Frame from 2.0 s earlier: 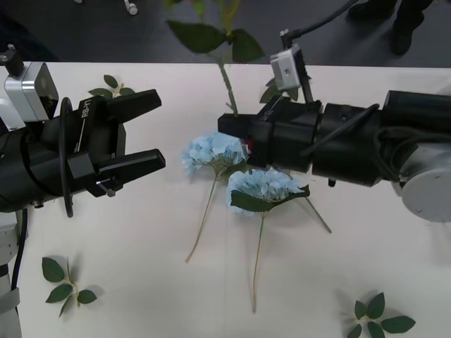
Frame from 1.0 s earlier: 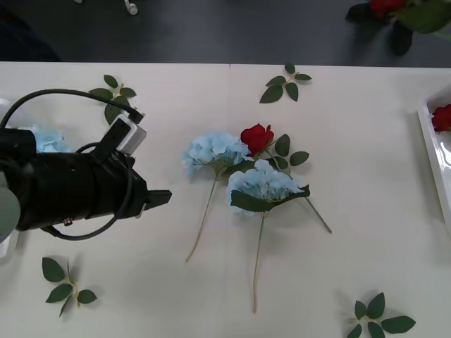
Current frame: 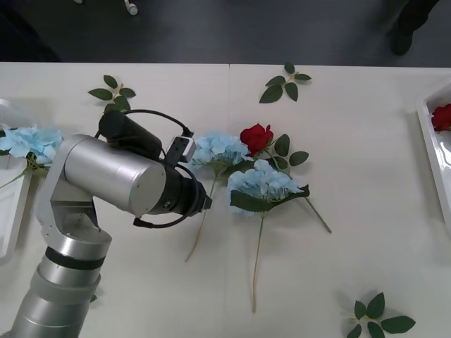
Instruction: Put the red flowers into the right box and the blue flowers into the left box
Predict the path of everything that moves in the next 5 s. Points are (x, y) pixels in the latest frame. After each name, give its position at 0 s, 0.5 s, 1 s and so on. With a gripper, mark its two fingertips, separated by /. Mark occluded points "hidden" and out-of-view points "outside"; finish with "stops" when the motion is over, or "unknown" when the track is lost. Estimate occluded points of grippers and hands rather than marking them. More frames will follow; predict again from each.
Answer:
blue hydrangea: (215, 173) (215, 173) (215, 173) (215, 173) (215, 173) (214, 171) (214, 172) (214, 172) (214, 172) (215, 169) (215, 161)
robot's left gripper: (208, 202)/(170, 192) (221, 202)/(186, 191) (221, 202)/(187, 191) (222, 209)/(189, 197) (214, 205)/(203, 201) (210, 204)/(207, 203) (202, 182)/(200, 182) (214, 192)/(180, 184) (223, 202)/(188, 191) (215, 200)/(194, 194) (205, 197)/(204, 197)
robot's right gripper: outside outside outside outside outside outside outside (415, 172)/(431, 163) (358, 191)/(370, 180) (324, 190)/(336, 178) (321, 191)/(334, 182)

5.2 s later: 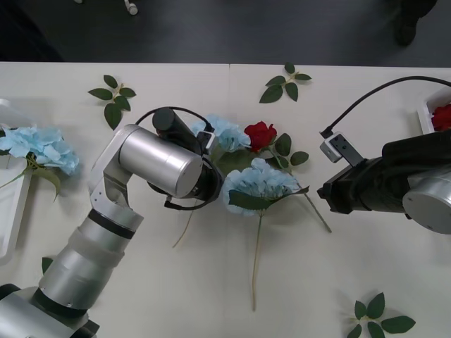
blue hydrangea: (216, 158) (130, 126) (62, 100) hidden hidden hidden hidden hidden hidden hidden hidden
red rose: (281, 162) (280, 163) (280, 163) (280, 163) (280, 163) (280, 163) (279, 162) (277, 160) (283, 144) (287, 139) (293, 147)
blue hydrangea: (261, 204) (258, 201) (255, 198) (255, 198) (255, 198) (255, 198) (255, 195) (254, 193) (278, 188) (293, 188) (290, 188)
robot's left gripper: (205, 186)/(204, 186) (160, 157)/(159, 157) (58, 151)/(58, 151) outside outside outside outside (3, 156)/outside (42, 141)/(22, 157) (81, 178)/(63, 158) (80, 201)/(74, 157)
robot's right gripper: (321, 191)/(334, 182) (307, 190)/(337, 168) (296, 204)/(325, 182) (287, 208)/(315, 190) (277, 203)/(304, 184) (273, 198)/(298, 181) (288, 187)/(289, 187) (288, 187)/(288, 186) (299, 158)/(300, 158) (303, 153)/(303, 153) (292, 161)/(318, 146)

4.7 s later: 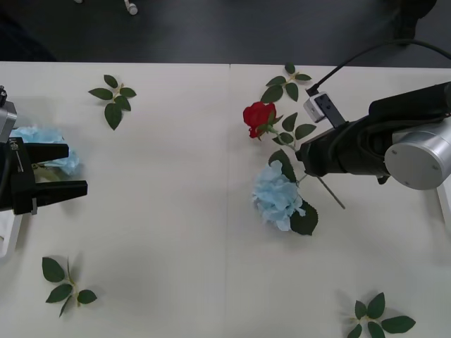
red rose: (287, 143) (297, 150) (303, 155) (303, 155) (303, 155) (303, 155) (303, 155) (302, 156) (303, 153) (321, 130) (386, 96)
robot's left gripper: (84, 186)/(68, 152) (70, 184)/(67, 140) (70, 182)/(68, 137) (67, 184)/(62, 133) stops
robot's right gripper: (298, 154)/(306, 149) (289, 163)/(320, 145) (294, 157)/(326, 139) (333, 151)/(368, 133) (345, 183)/(375, 160) (341, 187)/(370, 163) (304, 188)/(332, 166) (301, 182)/(319, 167) (310, 175)/(311, 174) (329, 151)/(329, 151) (386, 128)/(386, 128)

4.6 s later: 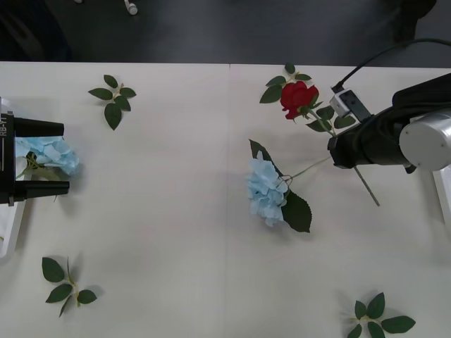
red rose: (325, 126) (401, 88) (447, 66) hidden hidden hidden hidden hidden hidden hidden hidden
robot's right gripper: (334, 146)/(335, 146) (407, 120)/(408, 119) outside outside outside outside outside outside outside (421, 140)/outside (403, 180)/(407, 137)

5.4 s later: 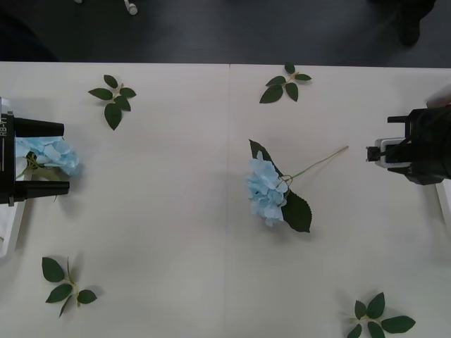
blue hydrangea: (285, 184) (285, 184) (285, 184) (285, 184) (285, 184) (285, 184) (279, 180) (278, 179) (278, 179) (278, 179) (282, 175)
robot's right gripper: (392, 163)/(393, 121) (354, 167)/(351, 130) (341, 171)/(340, 136) (326, 175)/(321, 143) (331, 177)/(327, 147) (329, 189)/(325, 160) (317, 192)/(312, 163) (308, 187)/(305, 158) (307, 181)/(305, 151) (305, 193)/(302, 164) (314, 176)/(313, 166)

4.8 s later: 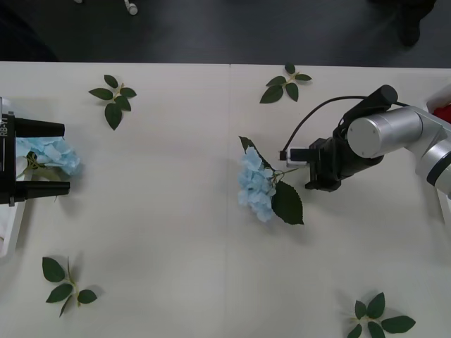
blue hydrangea: (278, 179) (285, 167) (285, 142) (295, 78) (291, 28) (247, 23) (193, 30) (141, 40) (99, 59) (71, 65) (75, 66)
robot's left gripper: (67, 184)/(63, 133) (67, 184)/(63, 133) (67, 184)/(63, 133) (67, 184)/(63, 133) (67, 184)/(63, 133) (69, 190)/(69, 140) (74, 189)/(79, 149) (76, 185)/(84, 143) (103, 174)/(107, 136) (134, 174)/(136, 139) (160, 172)/(163, 144)
robot's right gripper: (307, 185)/(306, 163) (325, 171)/(325, 171) (325, 171)/(325, 171) (317, 137)/(317, 137) (299, 95)/(299, 95) (269, 59)/(269, 59) (228, 67)/(228, 66) (185, 85)/(185, 85) (150, 122)/(150, 122) (125, 129)/(125, 129) (127, 138)/(127, 138)

